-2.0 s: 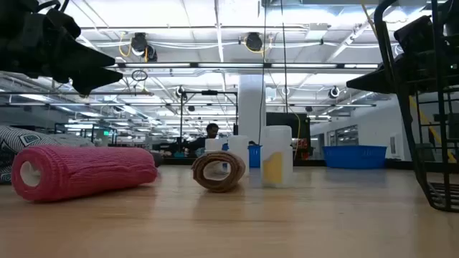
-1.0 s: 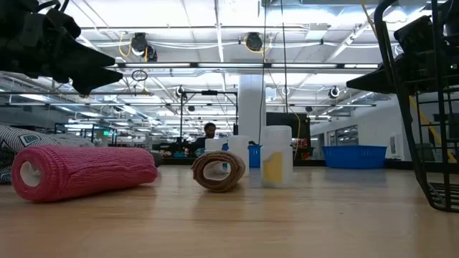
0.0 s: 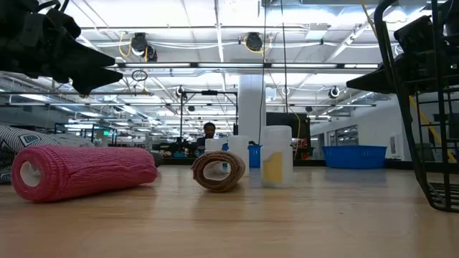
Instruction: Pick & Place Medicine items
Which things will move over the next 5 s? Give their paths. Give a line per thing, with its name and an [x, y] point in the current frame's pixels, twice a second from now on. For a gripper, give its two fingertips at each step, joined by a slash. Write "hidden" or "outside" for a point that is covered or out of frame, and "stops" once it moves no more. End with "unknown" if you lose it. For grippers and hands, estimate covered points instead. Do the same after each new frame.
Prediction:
robot's left gripper: [124, 76]/[115, 62] [124, 76]/[115, 62] [124, 76]/[115, 62] [124, 76]/[115, 62] [124, 76]/[115, 62] [124, 76]/[115, 62] [124, 76]/[115, 62] [124, 66]/[114, 53] [127, 60]/[122, 38] [132, 111]/[143, 95] [151, 141]/[173, 129]

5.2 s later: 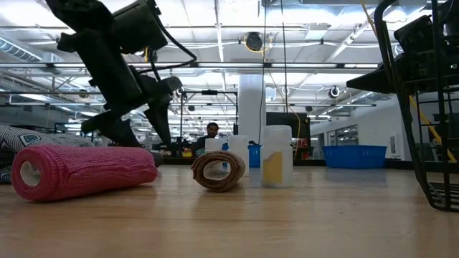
black bandage roll: [143, 159] [149, 159] [152, 159] [140, 160] [145, 161] [140, 161] [136, 161] [138, 158] [147, 144] [185, 110] [223, 76]
robot's left gripper: [145, 158]/[170, 147] [126, 168]/[153, 161] [114, 156]/[142, 150] [128, 155]/[127, 163] [162, 146]/[149, 160] [145, 164]/[134, 175] [117, 170]/[108, 180] [120, 173]/[116, 177] [145, 151]/[146, 153] [212, 99]/[215, 97] [227, 80]/[230, 78]

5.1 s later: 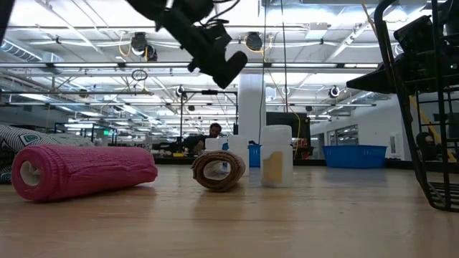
black bandage roll: [230, 70] [239, 114] [243, 132] hidden hidden hidden hidden hidden hidden hidden hidden
robot's left gripper: [231, 81]/[234, 80] [241, 128]/[243, 130] [238, 139]/[240, 141] [236, 138]/[240, 143] [237, 119]/[241, 125] [225, 54]/[231, 51] [184, 25]/[191, 7] [126, 55]/[153, 39] [98, 113]/[130, 114] [82, 155]/[111, 161] [97, 144]/[134, 132]

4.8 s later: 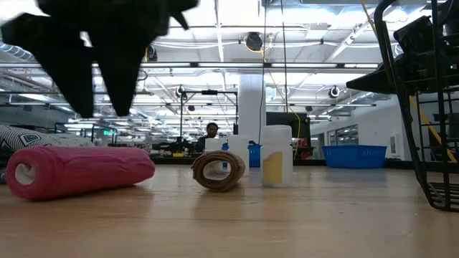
pink bandage roll: [79, 171] [93, 171] [94, 170] [90, 171] [80, 166] [85, 163] [170, 97] [209, 77] [218, 72] [235, 115] [243, 123]
robot's left gripper: [84, 121]/[115, 118] [106, 170]/[145, 158] [96, 137]/[131, 130] [95, 162]/[135, 155] [77, 175]/[117, 172] [79, 190]/[98, 190] [164, 116]/[174, 113] [210, 89]/[214, 88] [219, 81]/[222, 82] [233, 120]/[234, 124] [243, 130]/[244, 133]

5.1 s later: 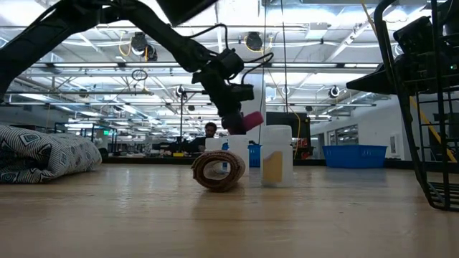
folded patterned cloth: [37, 154] [37, 154] [37, 154] [37, 154] [37, 154] [37, 154] [42, 155] [50, 156] [59, 157] [90, 156] [97, 156]
robot's left gripper: [245, 130]/[246, 133] [244, 138]/[245, 141] [242, 136]/[245, 142] [233, 118]/[236, 126] [194, 57]/[201, 53] [110, 56]/[126, 49] [9, 94]/[43, 82] outside [0, 178]/[38, 170] [71, 161]/[93, 155] [42, 137]/[70, 127]

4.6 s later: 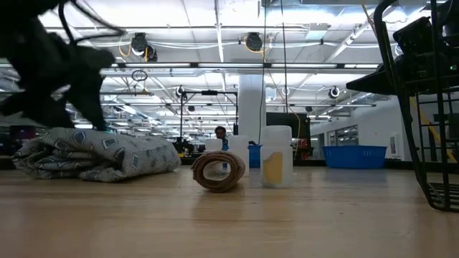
folded patterned cloth: [98, 156] [97, 156] [113, 156] [120, 156] [127, 155] [135, 155] [139, 154] [148, 152] [152, 151] [150, 152] [148, 153]
small white pill bottle: [214, 156] [214, 156] [214, 156] [214, 156] [214, 156] [215, 156] [216, 156] [220, 156] stops
robot's left gripper: [83, 142]/[104, 133] [38, 151]/[68, 139] [62, 180]/[85, 158] [87, 166]/[106, 144] [105, 155]/[121, 132] [111, 156]/[126, 135] [112, 158]/[126, 137] [118, 148]/[128, 126] [108, 144]/[118, 122] [139, 65]/[140, 42] [166, 101]/[165, 100]
robot's right gripper: [353, 89]/[350, 89] [353, 89]/[350, 89] [353, 89]/[350, 89] [353, 89]/[350, 90] [353, 89]/[350, 90] [353, 89]/[350, 90] [353, 89]/[350, 90] [348, 64]/[346, 61] [348, 53]/[346, 59] stops

